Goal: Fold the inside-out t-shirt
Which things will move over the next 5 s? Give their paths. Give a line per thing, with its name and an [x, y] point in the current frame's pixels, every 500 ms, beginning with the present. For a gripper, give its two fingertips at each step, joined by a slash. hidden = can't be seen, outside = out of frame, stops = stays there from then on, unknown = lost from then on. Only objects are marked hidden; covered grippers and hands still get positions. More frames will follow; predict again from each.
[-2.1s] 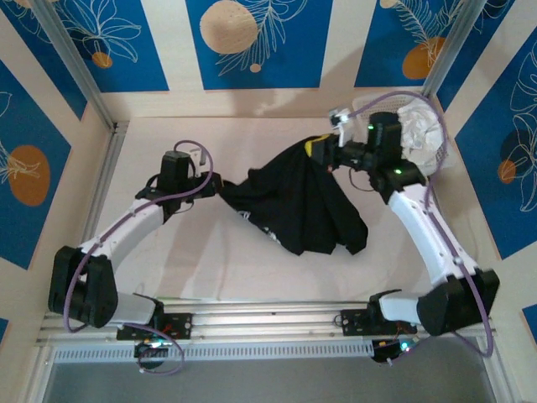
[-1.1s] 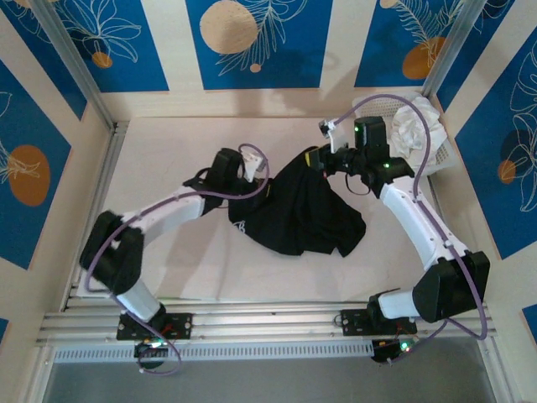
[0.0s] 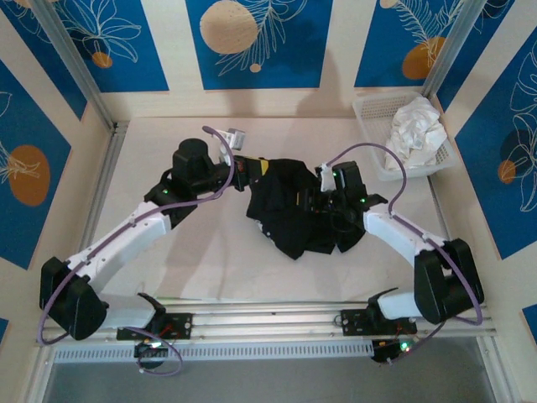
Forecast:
black t-shirt: [300, 207] [296, 207] [291, 207] [288, 207] [291, 207] [284, 206] [289, 210] [292, 210] [294, 210] stops
robot's left gripper: [266, 163]/[266, 163] [226, 138]/[226, 138] [221, 174]/[221, 174] [234, 169]/[234, 169] [235, 166]/[235, 166] [222, 168]/[222, 168] [227, 188]/[243, 192] [267, 205]/[276, 211] [278, 197]/[278, 197] stops
robot's right gripper: [299, 198]/[307, 198] [339, 148]/[340, 148] [316, 195]/[316, 195] [295, 209]/[309, 202] [275, 218]/[290, 204] [293, 187]/[294, 187] [285, 189]/[286, 189] [293, 187]/[294, 187] [311, 183]/[316, 184] [292, 211]/[299, 207] [295, 214]/[308, 208]

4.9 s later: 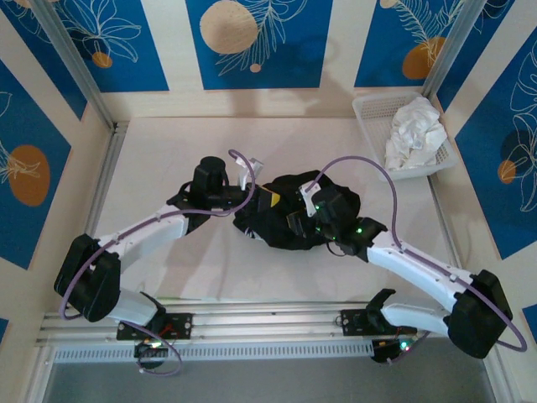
robot's left gripper: [279, 197]/[279, 197] [273, 194]/[273, 194] [243, 187]/[255, 190] [257, 201]/[271, 207] [276, 207]/[276, 207] [270, 188]/[271, 189] [282, 200]/[291, 204] [278, 195]/[278, 195] [278, 188]/[278, 188] stops
robot's right gripper: [291, 216]/[305, 210] [305, 203]/[306, 203] [294, 198]/[294, 198] [293, 196]/[294, 196] [303, 191]/[304, 191] [308, 190]/[308, 190] [306, 190]/[306, 190] [313, 189]/[313, 189] [300, 179]/[304, 179] [297, 203]/[302, 199] [285, 202]/[293, 196]

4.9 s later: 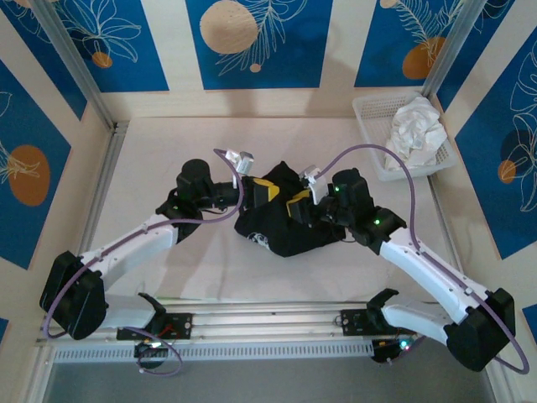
robot's left gripper: [277, 188]/[277, 189] [265, 181]/[265, 181] [245, 188]/[257, 194] [263, 190]/[274, 199] [285, 196]/[285, 196] [285, 193]/[285, 193] [274, 185]/[274, 185] [252, 188]/[261, 190] [268, 193]/[274, 200] [277, 192]/[282, 198] [282, 196]/[282, 196]
robot's right gripper: [287, 204]/[293, 198] [287, 189]/[288, 189] [282, 186]/[282, 185] [283, 186]/[284, 186] [294, 180]/[295, 180] [305, 200]/[315, 194] [295, 197]/[295, 197] [290, 198]/[291, 198] stops

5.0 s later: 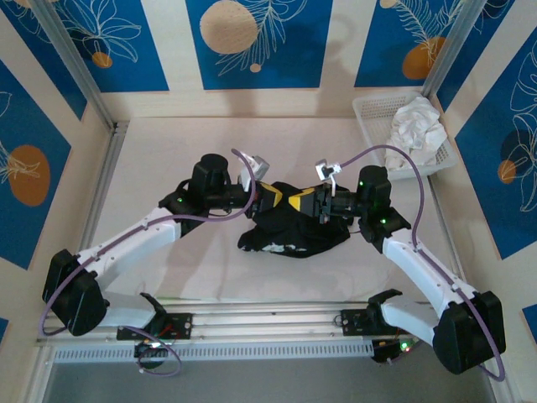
robot's left gripper: [282, 196]/[282, 196] [278, 178]/[278, 178] [277, 176]/[277, 176] [259, 169]/[262, 170] [262, 183]/[269, 187] [273, 185]/[278, 187] [273, 177]/[273, 177] [266, 175]/[266, 175] [258, 167]/[258, 167] [247, 179]/[254, 181] [259, 190]/[265, 192]
robot's right gripper: [290, 200]/[290, 199] [292, 179]/[301, 176] [271, 201]/[282, 192] [280, 198]/[280, 197] [282, 195]/[282, 194] [282, 195]/[283, 195] [288, 195]/[288, 194] [293, 179]/[294, 179] [292, 190]/[292, 189] stops

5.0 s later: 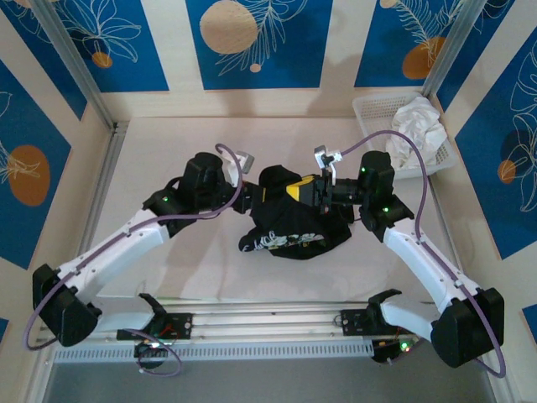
robot's left gripper: [260, 190]/[265, 192] [253, 173]/[253, 173] [251, 175]/[251, 175] [254, 176]/[254, 176] [255, 176]/[255, 176] [256, 178]/[256, 178] [256, 179]/[256, 179] [238, 175]/[238, 175] [229, 190]/[243, 194] [257, 205]/[259, 206] [257, 202]/[257, 202]
robot's right gripper: [288, 189]/[288, 188] [293, 184]/[294, 184] [294, 187]/[295, 185] [297, 194]/[304, 188] [266, 202]/[268, 199] [280, 182]/[283, 180] [274, 192]/[281, 185] [276, 190]/[276, 190] [277, 182]/[277, 181] [280, 180]/[280, 180] [295, 181]/[296, 181]

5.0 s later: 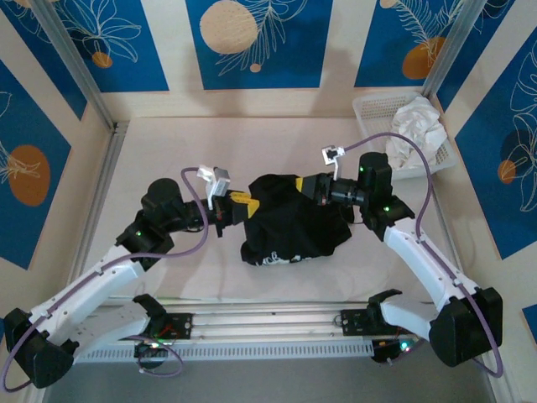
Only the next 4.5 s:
robot's left gripper: [257, 202]/[257, 202] [258, 204]/[258, 204] [259, 206]/[259, 206] [259, 206]/[259, 206] [257, 203]/[258, 205] [261, 207]/[266, 216] [258, 201]/[258, 201] [255, 196]/[256, 196] stops
robot's right gripper: [295, 181]/[296, 181] [291, 200]/[294, 194] [275, 213]/[275, 205] [268, 213]/[268, 208] [272, 209]/[272, 208] [277, 197]/[277, 197] [275, 202]/[276, 201] [273, 227]/[273, 221] [269, 247]/[271, 240] [258, 236]/[261, 227]

